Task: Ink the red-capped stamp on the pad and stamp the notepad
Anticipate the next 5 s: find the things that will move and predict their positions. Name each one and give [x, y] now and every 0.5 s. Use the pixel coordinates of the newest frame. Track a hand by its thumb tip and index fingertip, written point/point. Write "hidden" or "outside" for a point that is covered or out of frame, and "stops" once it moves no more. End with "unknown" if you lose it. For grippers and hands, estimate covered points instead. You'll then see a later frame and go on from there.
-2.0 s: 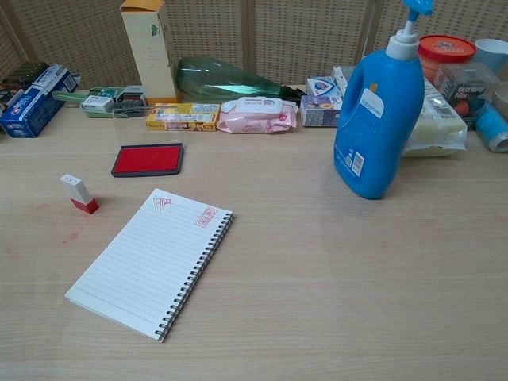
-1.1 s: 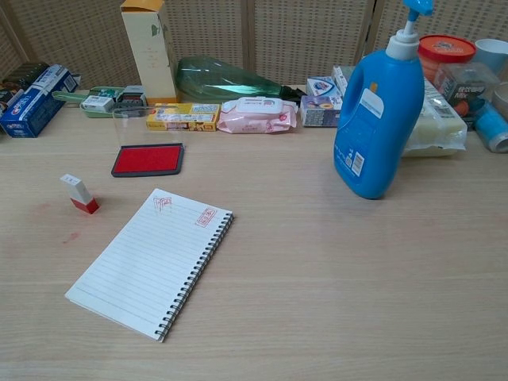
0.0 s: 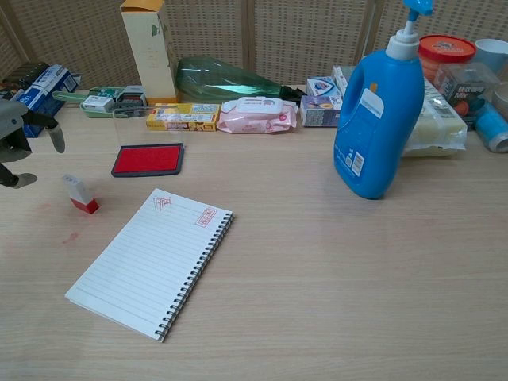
red and white stamp: [80, 194] [80, 194] [80, 194] [80, 194] [80, 193] [80, 188] [97, 150] [126, 147] [136, 152] [141, 140] [135, 142]
gray robot hand: [36, 177]/[61, 152] [51, 186]/[75, 161] [59, 190]/[82, 168] [65, 191]/[85, 175] [66, 190]/[82, 177] [67, 184]/[79, 178] [86, 144]/[96, 140] [117, 141]/[126, 138] [129, 147]/[137, 145] [133, 134]/[141, 131] [122, 136]/[134, 133]

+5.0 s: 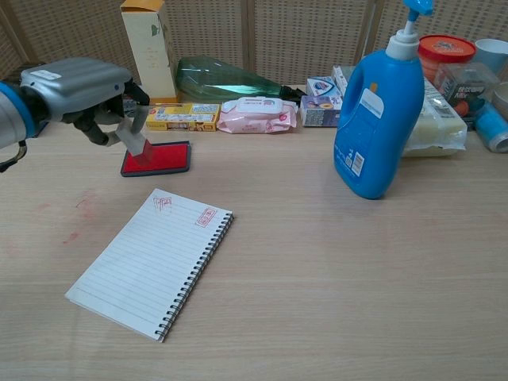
red and white stamp: [135, 142] [127, 217] [119, 273] [132, 297] [142, 299] [144, 300] [146, 301] [132, 244] [84, 194] [52, 188] [60, 193]
gray robot hand: [122, 136]/[134, 133] [109, 208]/[125, 208] [101, 260]/[119, 264] [116, 282]/[134, 290] [126, 286]/[144, 294] [129, 288]/[147, 297] [132, 289]/[149, 297] [113, 233]/[133, 238] [67, 186]/[85, 187] [37, 181]/[53, 179] [46, 186]/[57, 182]

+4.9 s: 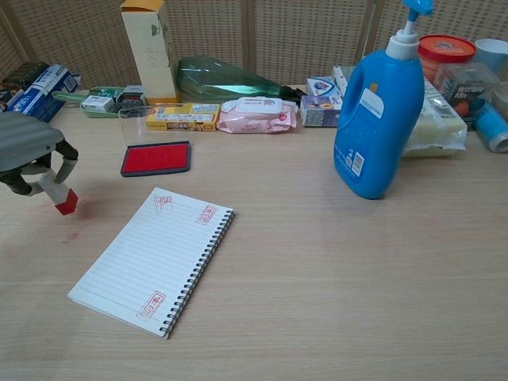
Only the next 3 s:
red and white stamp: [59, 193] [64, 192] [65, 195] [66, 197] stops
gray robot hand: [45, 186]/[58, 182] [48, 187]/[56, 183] [51, 188]/[60, 184] [53, 190]/[64, 184] [51, 184]/[65, 174] [48, 174]/[63, 164] outside

